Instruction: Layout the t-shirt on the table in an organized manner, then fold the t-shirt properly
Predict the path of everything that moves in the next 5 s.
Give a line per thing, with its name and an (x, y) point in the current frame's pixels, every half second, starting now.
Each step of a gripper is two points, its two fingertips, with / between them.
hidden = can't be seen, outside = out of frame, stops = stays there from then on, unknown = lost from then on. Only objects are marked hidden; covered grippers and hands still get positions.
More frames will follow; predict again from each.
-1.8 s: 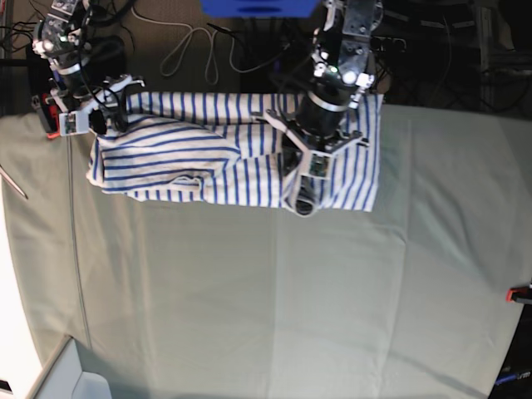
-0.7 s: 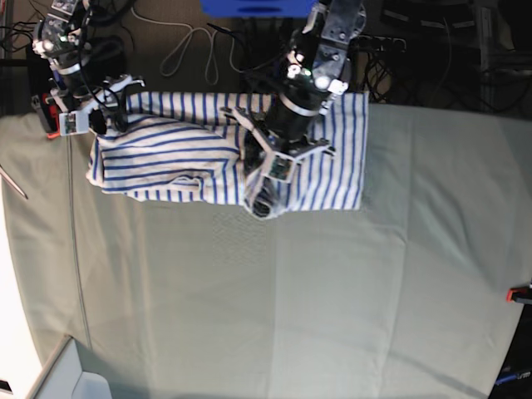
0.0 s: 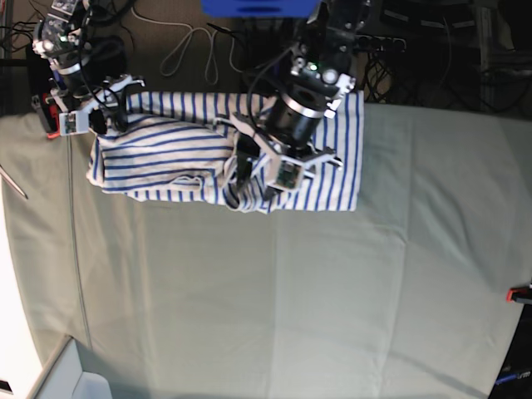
blue and white striped t-shirt: (231, 151) (231, 151) (230, 150) (230, 150) (230, 150) (232, 149) (234, 149) (246, 149) (262, 149) (277, 150) (292, 150)
robot's left gripper: (266, 192)/(243, 185) (293, 165)/(293, 165) (209, 128)/(209, 128) (277, 188)/(277, 188) (456, 176)/(453, 177) (477, 162)/(457, 168) (478, 162)/(458, 169) (511, 159)/(492, 168) (511, 158)/(492, 167) (526, 147)/(508, 156) (525, 147)/(508, 156)
robot's right gripper: (125, 128)/(107, 130) (128, 129)/(110, 131) (129, 129)/(111, 131) (126, 141)/(100, 143) (116, 152)/(86, 152) (125, 143)/(96, 142) (124, 143)/(118, 143) (122, 154)/(117, 154) (244, 147)/(238, 151) (318, 154)/(313, 159) (339, 152)/(336, 157)

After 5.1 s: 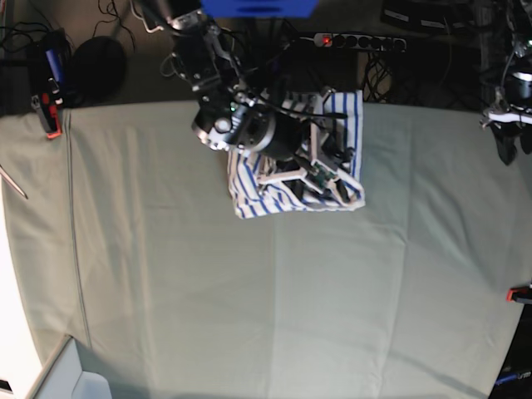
blue and white striped t-shirt: (295, 150) (297, 151) (298, 151) (298, 151) (299, 150) (300, 150) (300, 150) (298, 150) (296, 150) (294, 150) (277, 165)
robot's left gripper: (526, 148)/(508, 157) (525, 155)/(507, 164) (525, 155)/(507, 165) (525, 155)/(507, 164) (525, 156)/(507, 165) (525, 153)/(507, 163) (522, 140)/(503, 149) (426, 160)/(393, 166) (371, 147)/(339, 149) (346, 154)/(332, 155) (323, 203)/(315, 200)
robot's right gripper: (340, 154)/(336, 160) (380, 148)/(359, 181) (318, 150)/(314, 155) (361, 98)/(358, 103) (317, 176)/(313, 181) (330, 166)/(327, 171) (371, 168)/(368, 173) (292, 229)/(287, 233) (264, 209)/(259, 213) (262, 209)/(257, 213) (202, 233)/(196, 236)

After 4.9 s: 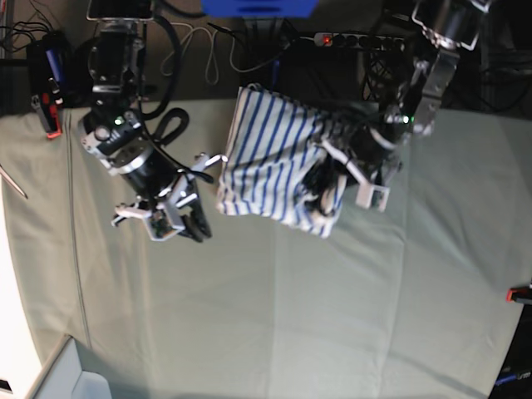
blue and white striped t-shirt: (284, 160) (246, 185) (228, 193) (227, 200) (227, 202) (227, 200) stops
robot's left gripper: (333, 184)/(325, 182) (264, 237)/(258, 230) (214, 240)/(211, 231) (228, 268)/(212, 231) (267, 319)/(239, 286) (488, 243)/(453, 241) (501, 192)/(467, 192) (490, 191)/(456, 192) (465, 117)/(445, 117) (413, 65)/(413, 65) (356, 36)/(356, 36)
robot's right gripper: (212, 232)/(207, 235) (155, 232)/(149, 234) (142, 231)/(136, 232) (142, 230)/(137, 231) (164, 216)/(159, 218) (249, 186)/(245, 188) (254, 162)/(250, 164) (228, 172)/(224, 174) (191, 174)/(186, 175) (194, 52)/(193, 53) (175, 38)/(173, 38)

